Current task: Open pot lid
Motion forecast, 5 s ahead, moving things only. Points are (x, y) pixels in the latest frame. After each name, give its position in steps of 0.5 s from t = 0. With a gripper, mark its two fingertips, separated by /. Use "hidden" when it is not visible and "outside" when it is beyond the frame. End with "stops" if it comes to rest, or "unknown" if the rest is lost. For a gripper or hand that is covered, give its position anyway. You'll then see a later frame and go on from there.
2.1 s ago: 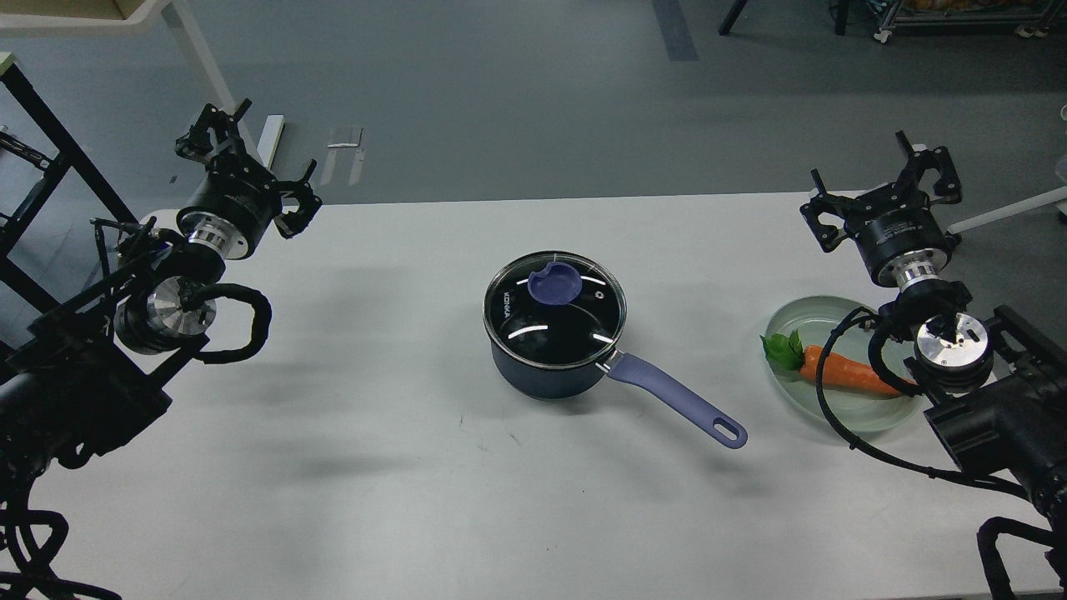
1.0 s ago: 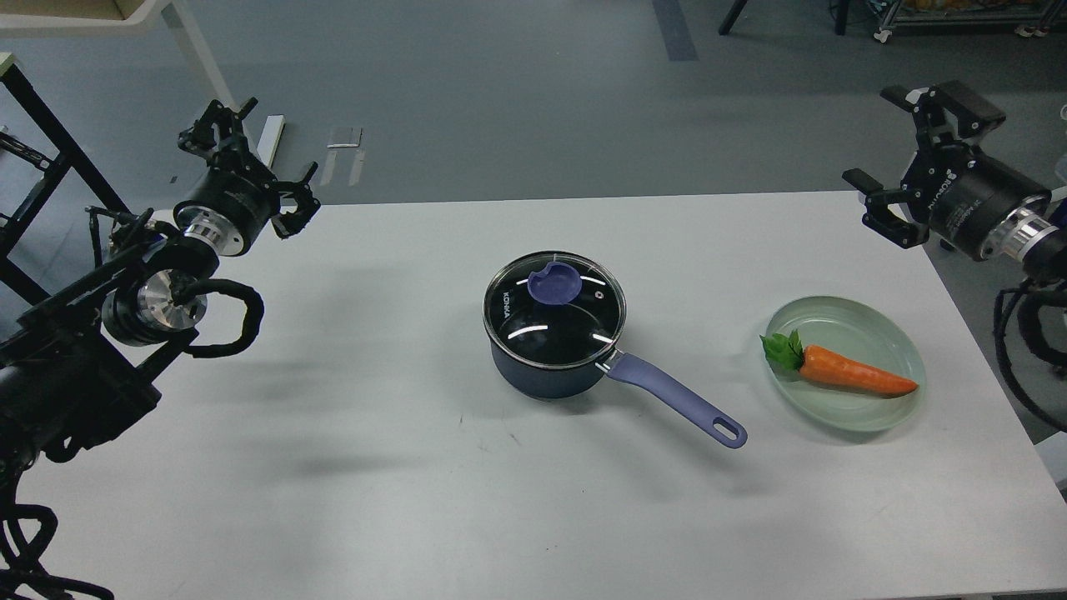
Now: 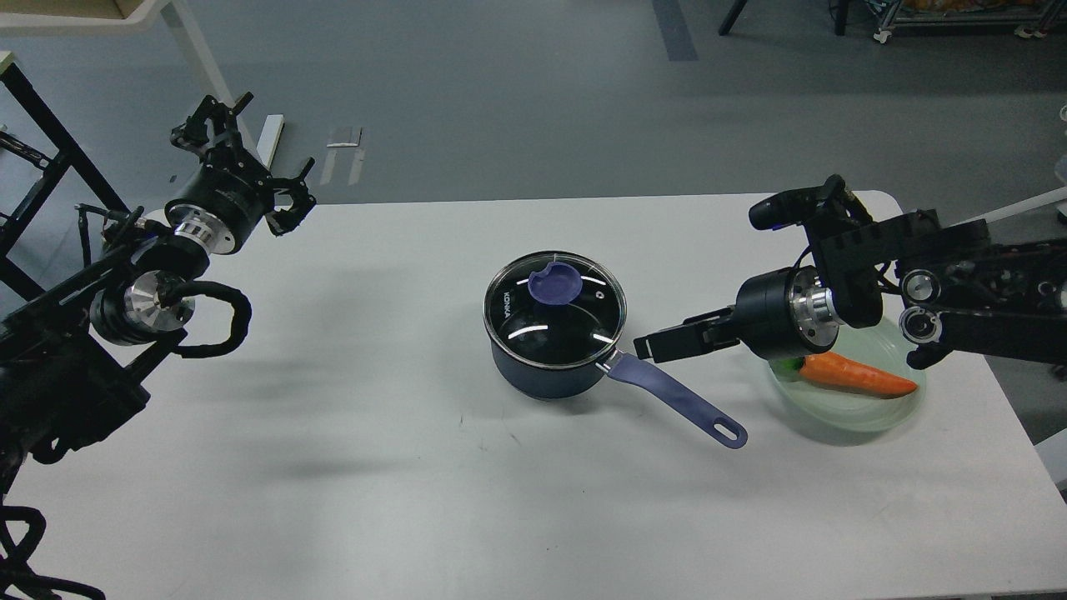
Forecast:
robot's left gripper: (252, 100)/(308, 159) (253, 92)/(310, 151) (257, 88)/(312, 149) (262, 90)/(317, 150) (354, 64)/(385, 135) (594, 125)/(549, 140) (602, 261)/(558, 215) (578, 301)/(540, 250) (579, 301)/(544, 255) (579, 302)/(552, 266) (576, 300)/(555, 272)
robot's right gripper: (640, 341)/(695, 327) (656, 427)/(701, 389) (663, 422)/(696, 393) (664, 408)/(682, 391) (668, 403)/(682, 391) (669, 395)/(682, 383) stops

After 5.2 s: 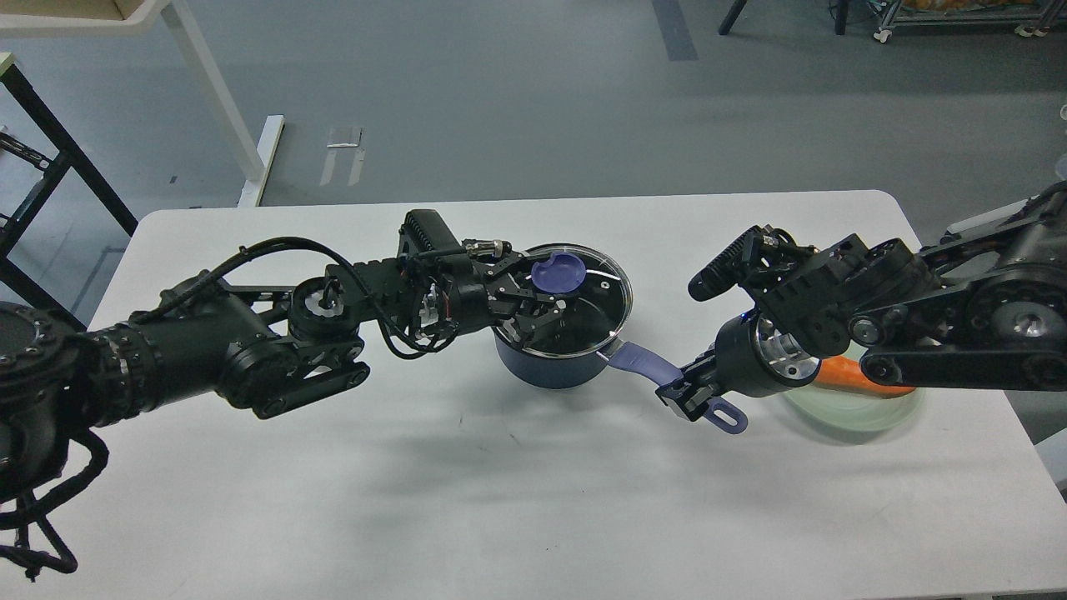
glass lid with blue knob: (562, 298) (457, 240) (328, 292) (294, 338) (293, 354) (298, 360) stops
robot's left gripper: (575, 296)/(555, 269) (484, 219)/(461, 195) (311, 296)/(287, 277) (298, 334)/(273, 315) (305, 347)/(281, 328) (310, 359)/(282, 336) (313, 364)/(276, 335) (314, 300)/(264, 275) (264, 180)/(219, 197) (242, 95)/(248, 156) (286, 97)/(316, 159)
robot's right gripper: (664, 394)/(677, 382) (667, 394)/(680, 382) (666, 393)/(680, 381) (665, 387)/(679, 375) (664, 386)/(678, 374) (662, 387)/(675, 375) (661, 387)/(675, 374) (653, 397)/(692, 363) (623, 309)/(679, 281) (667, 118)/(715, 142) (728, 104)/(736, 171)

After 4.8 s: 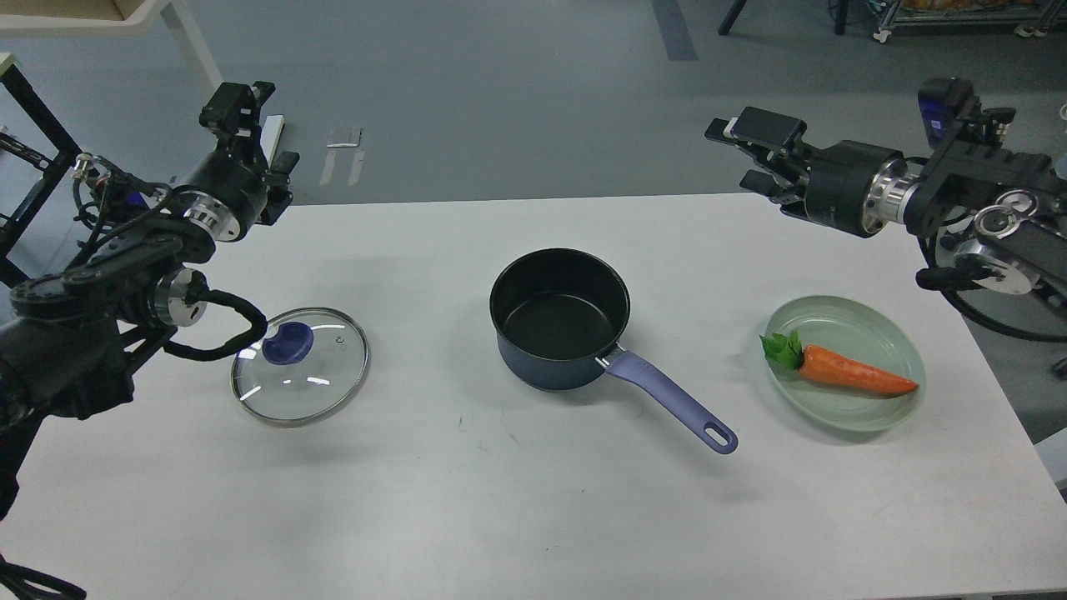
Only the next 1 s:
robot's left gripper: (269, 88)/(292, 152) (288, 86)/(329, 146) (289, 84)/(342, 140)
robot's right gripper: (715, 124)/(745, 174) (749, 74)/(711, 147) (758, 83)/(692, 133)

